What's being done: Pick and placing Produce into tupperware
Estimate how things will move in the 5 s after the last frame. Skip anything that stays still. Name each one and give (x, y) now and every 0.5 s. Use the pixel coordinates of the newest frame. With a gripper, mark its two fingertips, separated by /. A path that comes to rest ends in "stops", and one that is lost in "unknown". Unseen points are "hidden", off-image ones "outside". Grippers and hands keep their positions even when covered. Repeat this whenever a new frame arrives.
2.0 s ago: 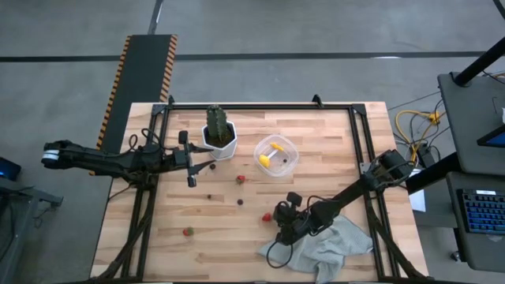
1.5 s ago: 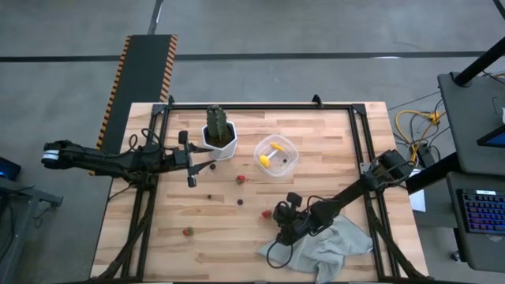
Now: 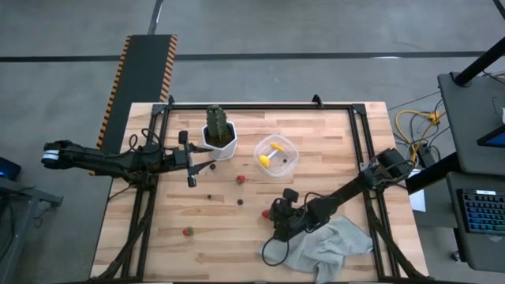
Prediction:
red strawberry: (267, 214) (267, 214) (267, 211) (270, 196) (274, 175) hidden hidden hidden (273, 156) stops
robot's right gripper: (270, 217)/(272, 208) (271, 216)/(272, 210) (272, 213)/(272, 213) (270, 201)/(271, 201) (281, 162)/(281, 162) (278, 153)/(278, 153) (275, 154)/(275, 154) (274, 156)/(275, 154) (269, 161)/(271, 155) (298, 186)/(298, 180) (306, 180)/(306, 174)

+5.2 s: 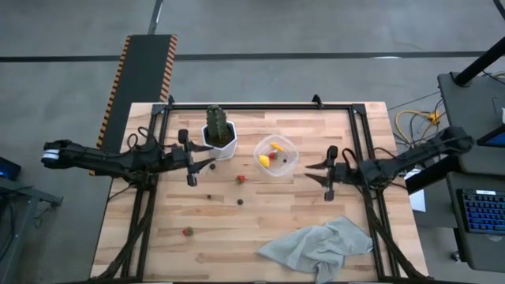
dark blueberry: (212, 166) (212, 166) (212, 166) (212, 166) hidden hidden hidden hidden hidden hidden (244, 180)
robot's left gripper: (214, 148)/(215, 157) (204, 158)/(206, 165) (206, 163)/(209, 170) (210, 164)/(213, 170) (212, 163)/(215, 169) (214, 164)/(217, 171) (215, 168)/(216, 172) (223, 171)/(224, 175) (221, 170)/(221, 173) (224, 180)/(224, 184) (245, 180)/(245, 185)

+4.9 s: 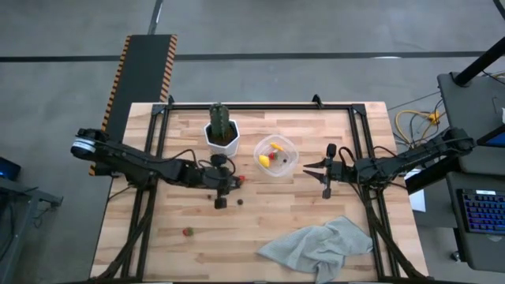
dark blueberry: (239, 182) (265, 172) (277, 166) (283, 163) (282, 163) (284, 167) stops
robot's left gripper: (240, 181)/(240, 186) (267, 169)/(267, 173) (281, 162)/(280, 166) (281, 162)/(281, 166) (281, 159)/(280, 166) (280, 161)/(279, 168) (248, 173)/(248, 181) (223, 183)/(224, 190) (211, 190)/(211, 197) stops

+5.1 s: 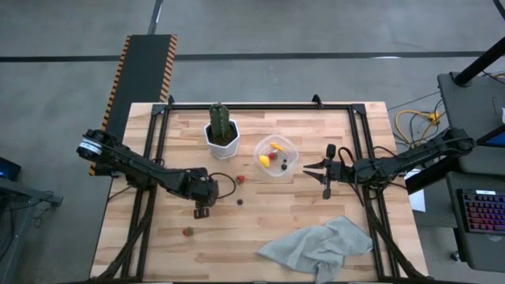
small dark blueberry: hidden hidden hidden hidden hidden hidden (251, 177) (267, 168) hidden hidden hidden
robot's left gripper: (210, 193)/(210, 200) (210, 194)/(211, 201) (210, 195)/(211, 200) (210, 197)/(210, 199) (213, 196)/(213, 197) (231, 190)/(231, 191) (251, 174)/(251, 175) (272, 165)/(272, 166) stops

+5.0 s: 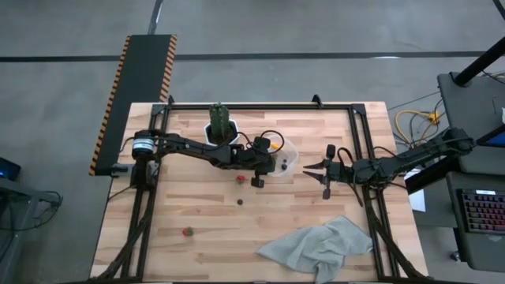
robot's left gripper: (274, 162)/(274, 165) (274, 162)/(274, 166) (275, 159)/(273, 168) (252, 170)/(252, 180) (237, 175)/(239, 184) (233, 177)/(237, 186) (234, 175)/(238, 183) (233, 176)/(238, 183) (234, 178)/(240, 184) stops

